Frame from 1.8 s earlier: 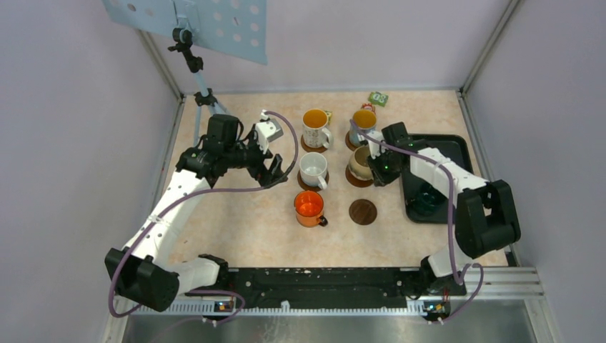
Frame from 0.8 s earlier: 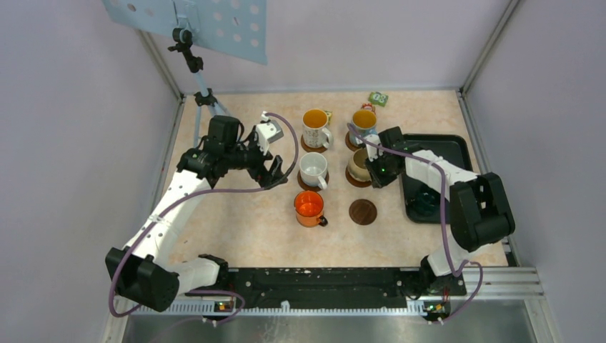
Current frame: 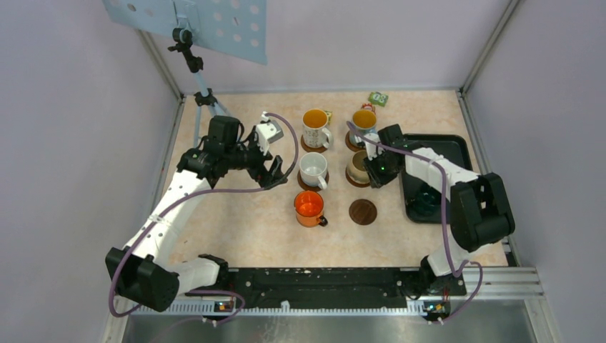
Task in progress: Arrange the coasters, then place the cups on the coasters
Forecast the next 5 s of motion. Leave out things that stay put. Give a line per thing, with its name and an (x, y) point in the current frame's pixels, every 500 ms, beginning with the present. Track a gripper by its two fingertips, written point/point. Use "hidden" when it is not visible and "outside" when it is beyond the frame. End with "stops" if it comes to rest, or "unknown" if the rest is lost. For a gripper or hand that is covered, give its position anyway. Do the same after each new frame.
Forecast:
dark green mug: (428, 199) (428, 199) (428, 199) (428, 199) (433, 187) (443, 171) (443, 167) (440, 169) (439, 168) (443, 168) (447, 168)
robot's right gripper: (372, 186)/(377, 182) (369, 188)/(380, 180) (385, 179)/(398, 170) (410, 212)/(418, 204) (425, 211)/(432, 206) (437, 192)/(449, 183) (430, 177)/(448, 174) (427, 174)/(447, 178) (428, 174)/(447, 179) (432, 182)/(445, 185) (440, 185)/(452, 185)

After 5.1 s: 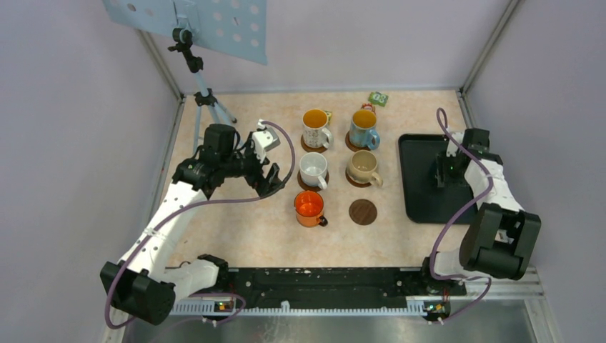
dark green mug: (448, 169) (446, 169) (446, 168) (446, 167) (450, 165) (450, 163) (447, 163) (436, 159) (413, 156) (370, 173) (363, 193)
robot's right gripper: (440, 185)/(453, 185) (431, 184)/(452, 183) (433, 180)/(452, 186) (431, 174)/(450, 181) (443, 180)/(448, 181) (441, 178)/(455, 179) (450, 177)/(453, 177) (448, 173)/(450, 173) (423, 167)/(425, 166) (383, 191)/(384, 190) (378, 205)/(379, 204)

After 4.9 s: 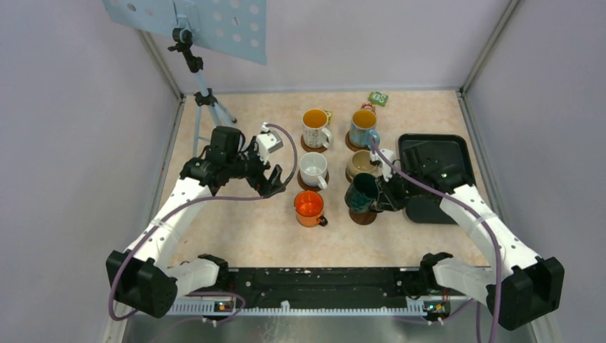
dark green mug: (363, 193) (363, 189) (364, 191) (366, 197) (366, 199) (365, 202) stops
robot's right gripper: (378, 206)/(379, 204) (378, 202)/(380, 201) (382, 204)/(384, 202) (384, 206)/(385, 204) (382, 208)/(384, 206) (381, 210)/(383, 207) (382, 219)/(388, 210) (385, 226)/(390, 215) (380, 231)/(385, 220) (376, 225)/(380, 213) (393, 198)/(394, 196)

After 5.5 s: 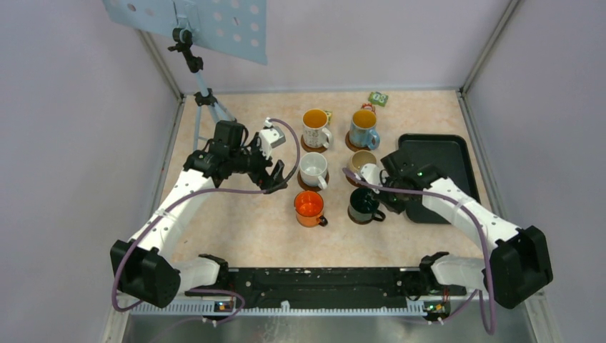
robot's left gripper: (273, 165)/(287, 185) (273, 165)/(287, 185) (273, 165)/(287, 185) (273, 165)/(287, 185) (272, 167)/(285, 187) (262, 156)/(280, 175) (261, 159)/(279, 176) (259, 163)/(277, 180) (259, 162)/(278, 179) (259, 162)/(278, 179) (256, 155)/(277, 170)
robot's right gripper: (390, 209)/(391, 206) (385, 214)/(391, 203) (383, 220)/(391, 203) (382, 226)/(389, 207) (375, 196)/(385, 179) (391, 176)/(406, 166) (408, 181)/(421, 176) (397, 176)/(405, 174) (397, 168)/(402, 166) (394, 164)/(400, 162) (392, 155)/(411, 148)

